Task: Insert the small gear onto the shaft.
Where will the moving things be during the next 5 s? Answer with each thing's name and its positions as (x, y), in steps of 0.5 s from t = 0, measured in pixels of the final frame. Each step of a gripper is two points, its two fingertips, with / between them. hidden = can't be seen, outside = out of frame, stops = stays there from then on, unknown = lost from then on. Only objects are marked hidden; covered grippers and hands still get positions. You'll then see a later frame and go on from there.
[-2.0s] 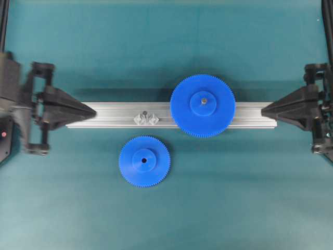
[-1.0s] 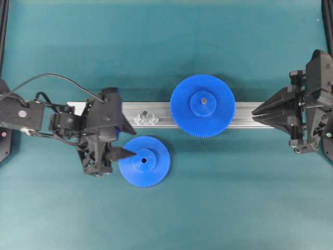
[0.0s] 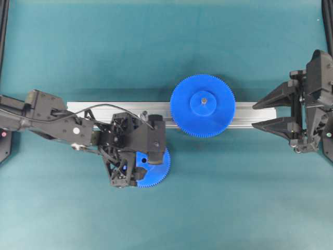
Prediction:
small blue gear: (144, 161) (144, 161) (144, 161) (144, 161) (142, 160) (141, 151) (144, 134) (146, 121) (149, 116) (149, 113) (146, 113)
robot's left gripper: (151, 142)/(150, 176) (150, 143)/(150, 176) (149, 144)/(149, 177) (144, 145)/(143, 176) (142, 147)/(142, 173) (148, 144)/(148, 171) (149, 117)/(150, 146) (151, 100)/(151, 129) (152, 103)/(153, 130) (139, 102)/(140, 129) (144, 101)/(145, 128)
robot's right gripper: (252, 128)/(253, 104) (254, 129)/(255, 105) (258, 129)/(259, 106) (259, 129)/(259, 106) (263, 128)/(264, 105) (264, 129)/(265, 106) (265, 128)/(266, 105) (270, 128)/(270, 105) stops

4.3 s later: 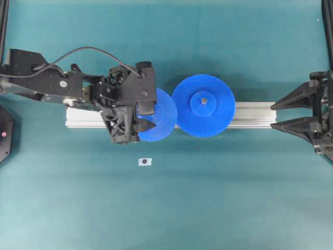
robot's left gripper: (146, 102)/(147, 128) (141, 102)/(142, 129) (143, 100)/(144, 127) (142, 101)/(144, 128) (142, 98)/(144, 130) (141, 96)/(143, 129) (148, 95)/(150, 128) (138, 93)/(141, 126) (131, 102)/(137, 132) (147, 120)/(153, 152) (134, 115)/(137, 151)
robot's right gripper: (271, 129)/(271, 105) (271, 127)/(271, 104) (271, 127)/(272, 104) (272, 127)/(272, 104) (271, 127)/(272, 104) (271, 126)/(272, 103) (271, 126)/(271, 103) (272, 126)/(272, 103) (272, 126)/(272, 103) (272, 125)/(273, 102) (273, 122)/(274, 99)

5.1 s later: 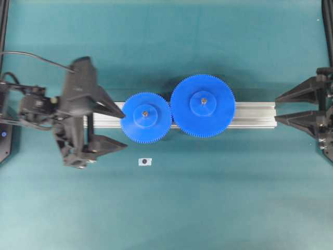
robot's left gripper: (128, 114)/(130, 150) (110, 113)/(109, 150) (106, 114)/(104, 151) (92, 108)/(89, 146) (75, 101)/(72, 138) (62, 99)/(59, 136) (55, 97)/(53, 133) (52, 97)/(49, 134) (50, 103)/(47, 138) (49, 108)/(47, 141) (49, 108)/(47, 141)
robot's right gripper: (275, 121)/(275, 98) (279, 121)/(280, 98) (283, 122)/(283, 99) (290, 120)/(289, 96) (288, 122)/(288, 99) (287, 124)/(287, 102) (285, 128)/(285, 107) (284, 129)/(285, 108) stops

